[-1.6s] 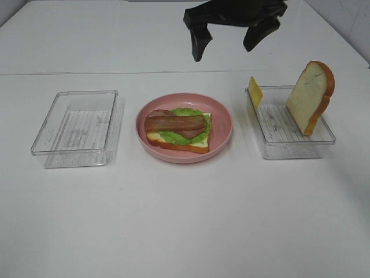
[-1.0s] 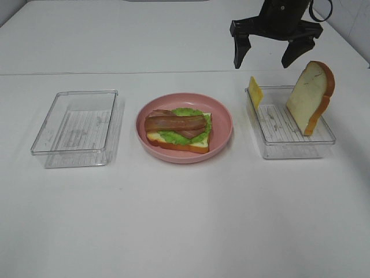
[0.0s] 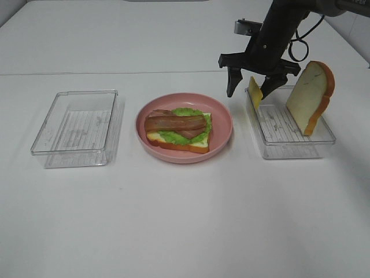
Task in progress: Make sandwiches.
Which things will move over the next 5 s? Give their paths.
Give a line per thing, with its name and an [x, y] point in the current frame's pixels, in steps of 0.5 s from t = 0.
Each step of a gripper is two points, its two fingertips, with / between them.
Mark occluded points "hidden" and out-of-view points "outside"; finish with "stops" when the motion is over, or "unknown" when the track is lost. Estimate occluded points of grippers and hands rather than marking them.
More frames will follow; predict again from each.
yellow cheese slice: [257, 98] [258, 101] [260, 103] [248, 90] [226, 68] [205, 46] [190, 65] [176, 95] [174, 114] [180, 121] [187, 122]
black robot gripper: [230, 97]/[262, 99] [242, 97]/[262, 98] [254, 98]/[263, 97] [246, 85]/[250, 84] [226, 62]/[229, 62] [205, 40]/[208, 40] [189, 60]/[193, 61] [175, 91]/[179, 92] [174, 112]/[178, 111] [182, 117]/[189, 117] [172, 95]/[215, 108]

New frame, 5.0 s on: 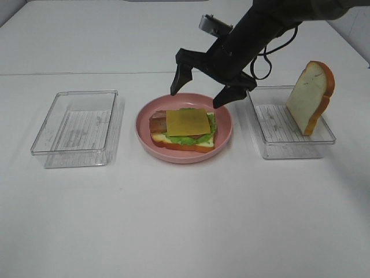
white bread slice: [310, 98] [310, 98] [310, 98] [310, 98] [310, 98] [309, 98] [311, 90] [306, 43] [233, 47] [175, 88] [173, 94]
black robot gripper: [172, 95]/[215, 108] [220, 63]/[271, 65] [260, 46]/[316, 42] [277, 69]/[328, 71] [294, 90]/[336, 95] [310, 92]/[317, 91] [311, 85]/[319, 84] [309, 36]/[316, 38] [241, 34]/[248, 40] [180, 82]/[186, 87] [177, 89]/[184, 94]

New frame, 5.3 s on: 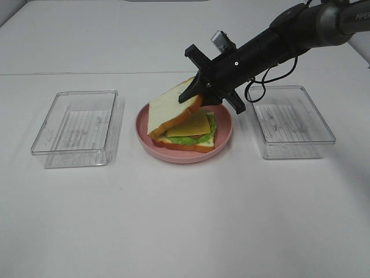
white bread slice: [175, 108] [180, 113] [182, 115] stops
black robot gripper: [180, 102]/[186, 107] [176, 98]/[208, 116] [207, 77]/[246, 88] [258, 56]/[303, 59] [325, 40]/[362, 41] outside outside outside outside outside outside

